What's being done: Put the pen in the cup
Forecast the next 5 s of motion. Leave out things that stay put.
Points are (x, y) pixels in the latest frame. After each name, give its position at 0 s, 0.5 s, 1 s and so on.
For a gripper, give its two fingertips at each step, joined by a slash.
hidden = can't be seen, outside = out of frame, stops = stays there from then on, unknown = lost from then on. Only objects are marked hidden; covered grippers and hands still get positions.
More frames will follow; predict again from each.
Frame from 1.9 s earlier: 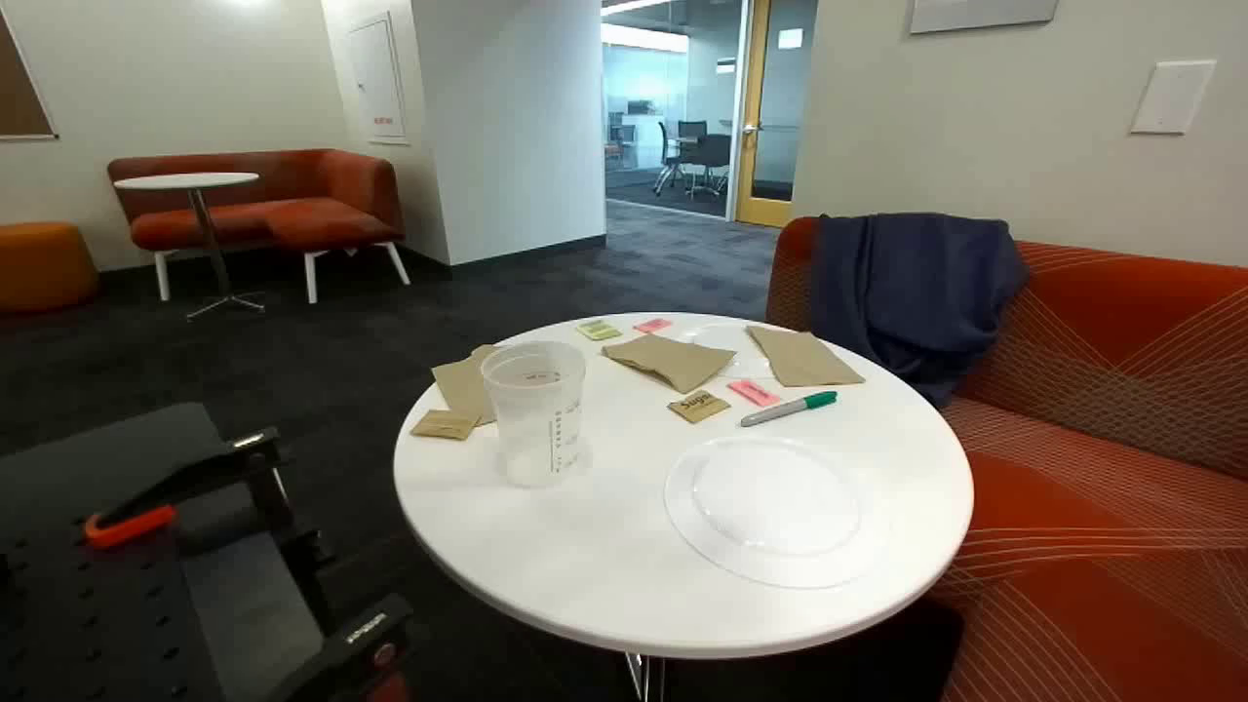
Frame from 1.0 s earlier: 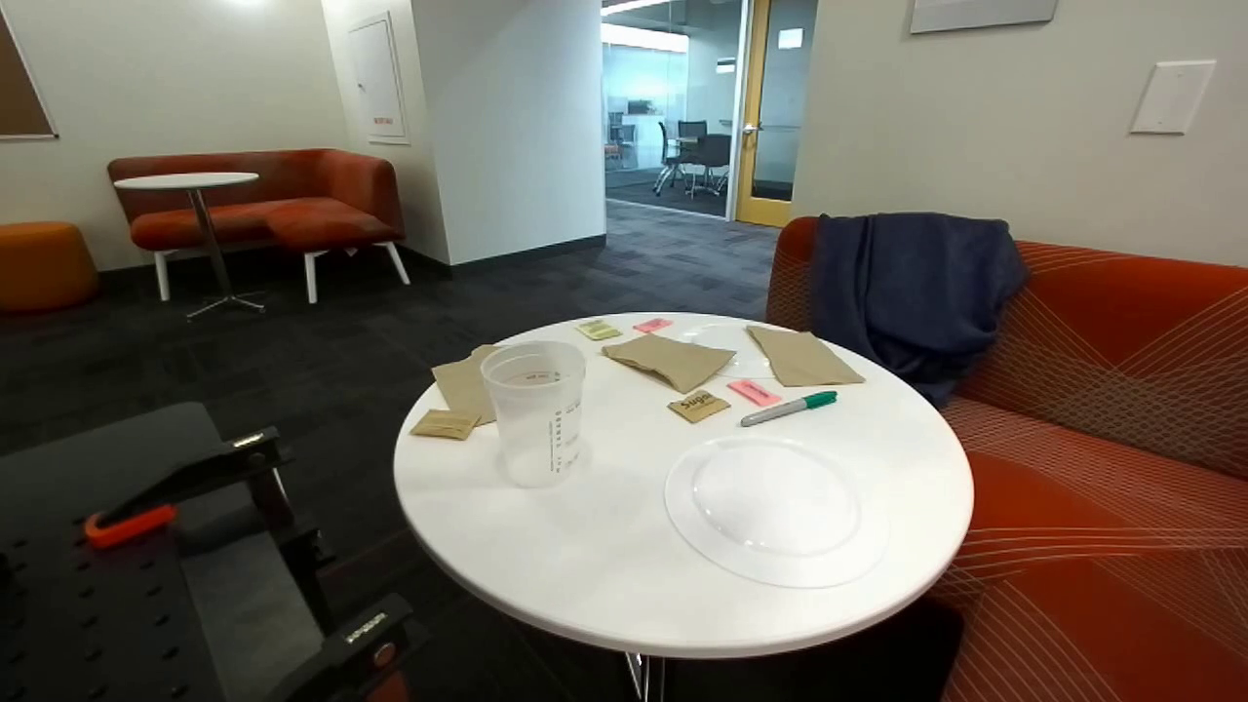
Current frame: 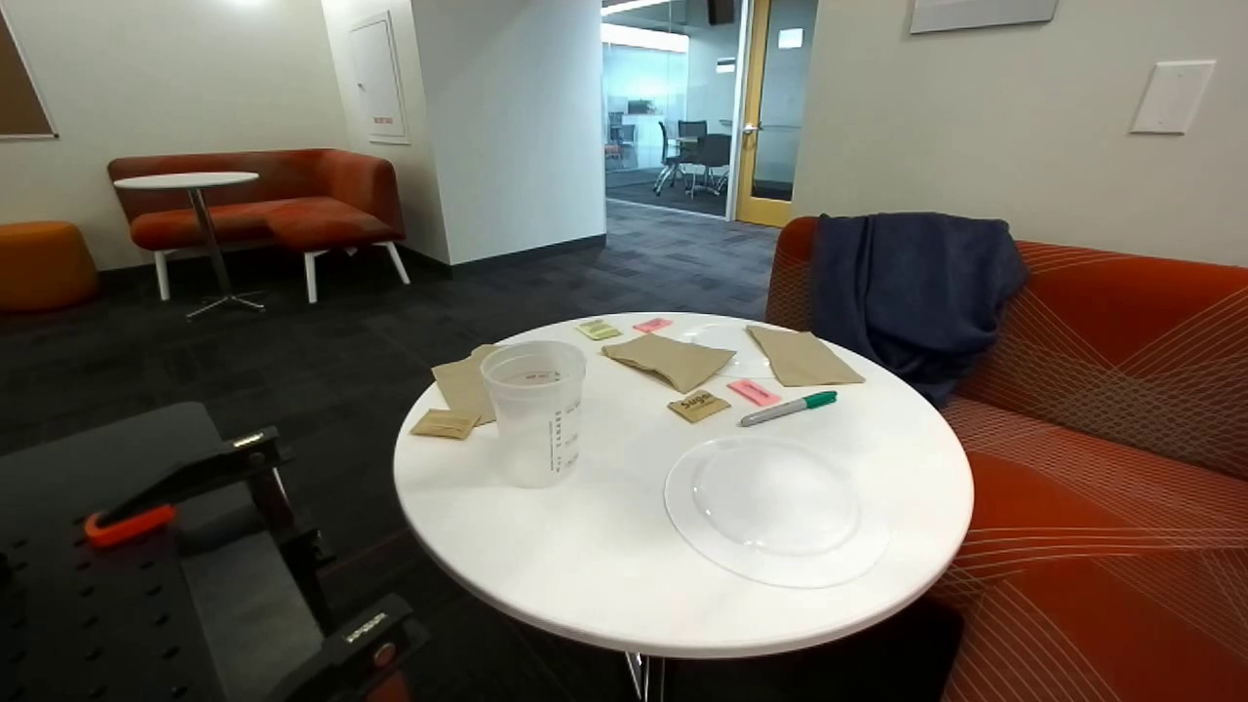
gripper: outside/(729, 24) (851, 111)/(759, 117) (846, 186)/(768, 178) (840, 252)/(767, 237) (835, 295)/(766, 276) (826, 339)/(760, 315) (825, 346)/(759, 322) (822, 358)/(756, 333) (825, 378)/(760, 351) (828, 394)/(766, 363) (828, 406)/(767, 375)

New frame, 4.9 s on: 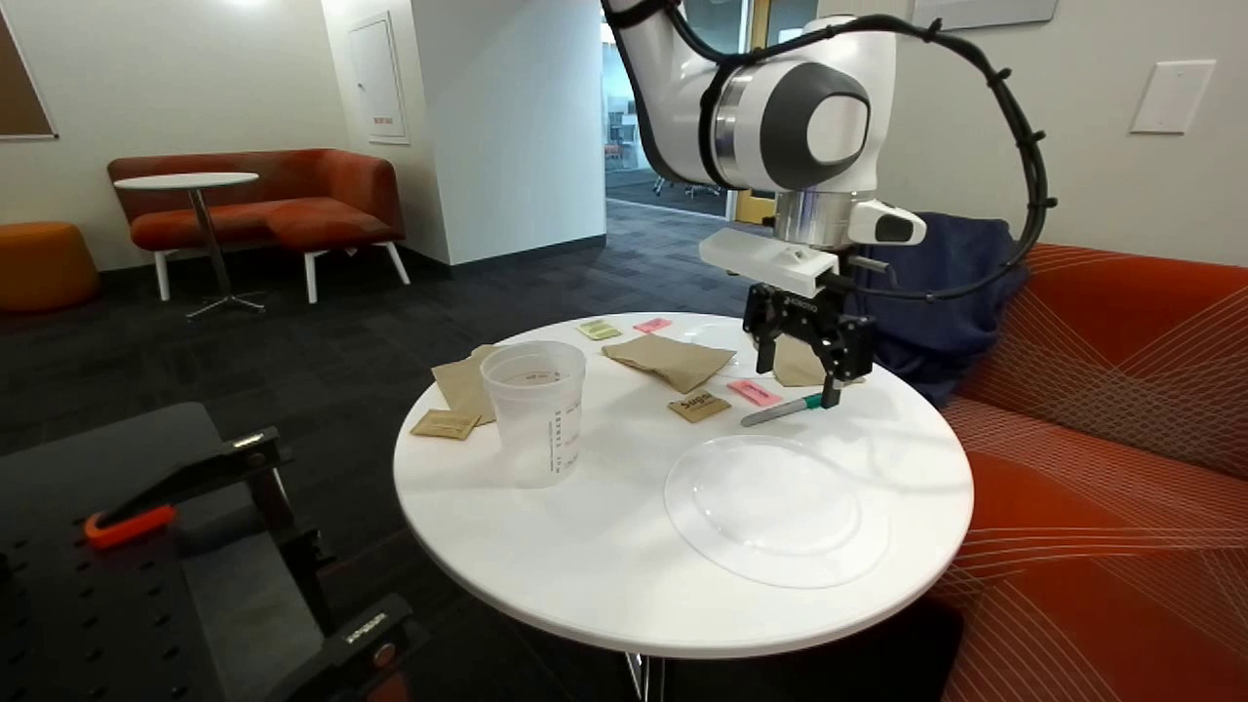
grey marker pen with green cap: (790, 408) (790, 408) (790, 408) (791, 408) (793, 390) (794, 345) (779, 306) (753, 281) (726, 256) (716, 249) (707, 257)
gripper: (828, 405)/(766, 374) (834, 411)/(772, 379) (828, 419)/(784, 395) (816, 409)/(805, 403) (815, 397)/(805, 392) (824, 341)/(813, 338) (804, 299)/(792, 297) (767, 263)/(753, 261) (747, 248)/(732, 246) (744, 252)/(730, 251) (730, 261)/(715, 259)

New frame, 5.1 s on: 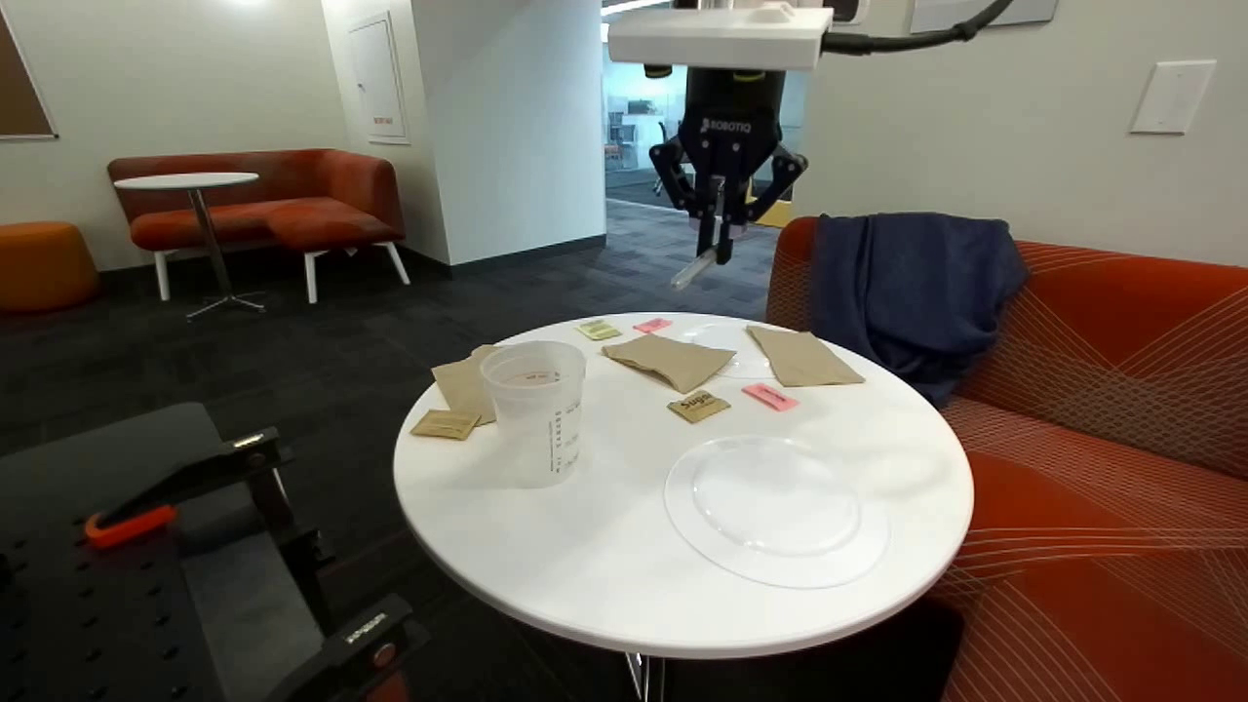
grey marker pen with green cap: (704, 259) (700, 261) (670, 261) (641, 255) (611, 240) (573, 214) (544, 192) (528, 190) (520, 205) (518, 221) (515, 237)
gripper: (722, 261)/(708, 259) (711, 254)/(696, 251) (677, 251)/(663, 247) (637, 241)/(623, 238) (601, 230)/(589, 227) (559, 199)/(549, 196) (526, 170)/(517, 168) (513, 168)/(505, 166) (505, 185)/(497, 183) (497, 219)/(489, 217) (499, 221)/(491, 219)

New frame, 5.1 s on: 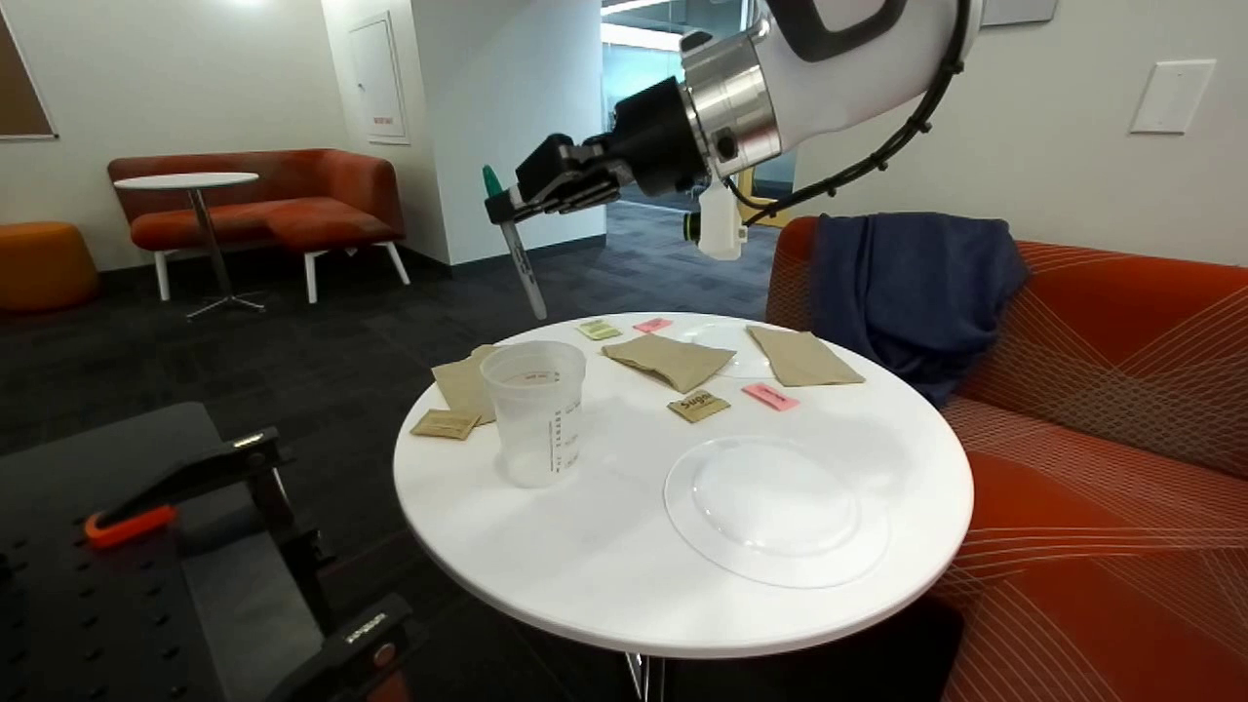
grey marker pen with green cap: (515, 242) (516, 261) (517, 279) (519, 297) (528, 320) (539, 343) (537, 382) (532, 411) stops
gripper: (501, 220)/(492, 219) (503, 231)/(495, 230) (501, 263)/(494, 265) (508, 270)/(501, 273) (514, 295)/(507, 298) (530, 320)/(523, 322) (541, 323)/(519, 332) (559, 280)/(524, 294) (549, 204)/(512, 210) (541, 136)/(503, 128) (535, 108)/(497, 94)

